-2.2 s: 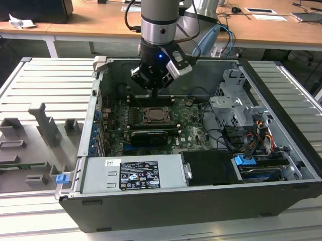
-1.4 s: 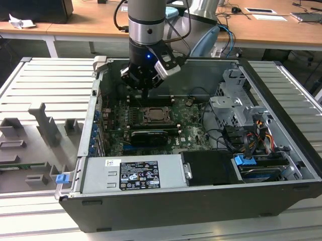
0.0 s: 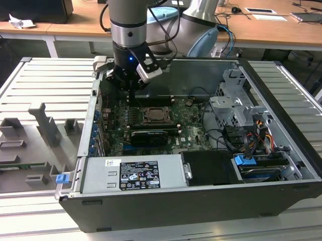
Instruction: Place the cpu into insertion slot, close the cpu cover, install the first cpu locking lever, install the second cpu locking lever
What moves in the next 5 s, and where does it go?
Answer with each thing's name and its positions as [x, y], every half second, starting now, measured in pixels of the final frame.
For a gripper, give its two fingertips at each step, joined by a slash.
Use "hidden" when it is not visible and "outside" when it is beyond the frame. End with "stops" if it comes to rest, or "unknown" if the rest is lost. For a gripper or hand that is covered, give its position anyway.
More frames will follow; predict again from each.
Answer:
first metal CPU locking lever: [136, 98] [136, 98] [136, 98] [136, 98] [137, 98] [137, 98] [137, 98] [138, 98] [139, 98] [140, 97] [143, 97]
gripper: [132, 102]/[132, 102] [131, 102]/[131, 102] [130, 102]/[130, 102] [129, 102]/[129, 102] [129, 100]/[129, 100] [128, 99]/[128, 99] [128, 99]/[128, 99] [129, 99]/[129, 99] [132, 99]/[132, 99] [134, 99]/[134, 99] [139, 99]/[139, 99]

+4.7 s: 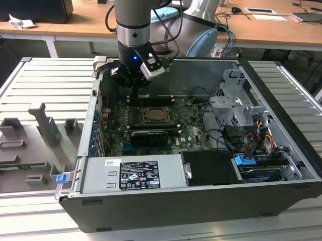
first metal CPU locking lever: [141, 97] [145, 98] [151, 101] [154, 102] [154, 102] [154, 102] [154, 104] stops
gripper: [135, 99]/[135, 99] [142, 99]/[142, 99] [150, 99]/[150, 99] [154, 101]/[153, 101] [154, 102]/[154, 102] [154, 101]/[154, 101] [157, 102]/[157, 102] [158, 102]/[158, 102] [159, 103]/[159, 103] stops

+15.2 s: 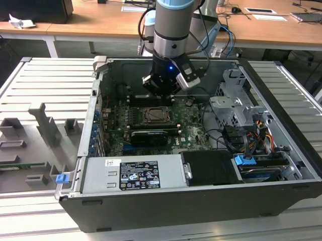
gripper: [162, 105]/[162, 105] [163, 109]/[163, 109] [163, 108]/[163, 108] [164, 111]/[163, 111] [164, 116]/[164, 116] [165, 120]/[164, 120] [165, 121]/[165, 121] [163, 120]/[162, 121] [161, 120]/[160, 120] [159, 120]/[159, 120] [158, 120]/[158, 120]

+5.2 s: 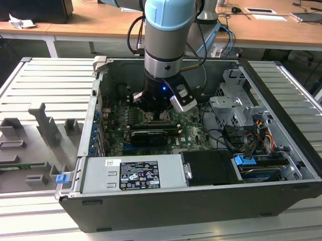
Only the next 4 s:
gripper: [156, 120]/[156, 120] [153, 122]/[153, 122] [151, 122]/[150, 122] [147, 121]/[147, 121] [146, 122]/[146, 122] [145, 123]/[145, 123] [144, 123]/[144, 123] stops

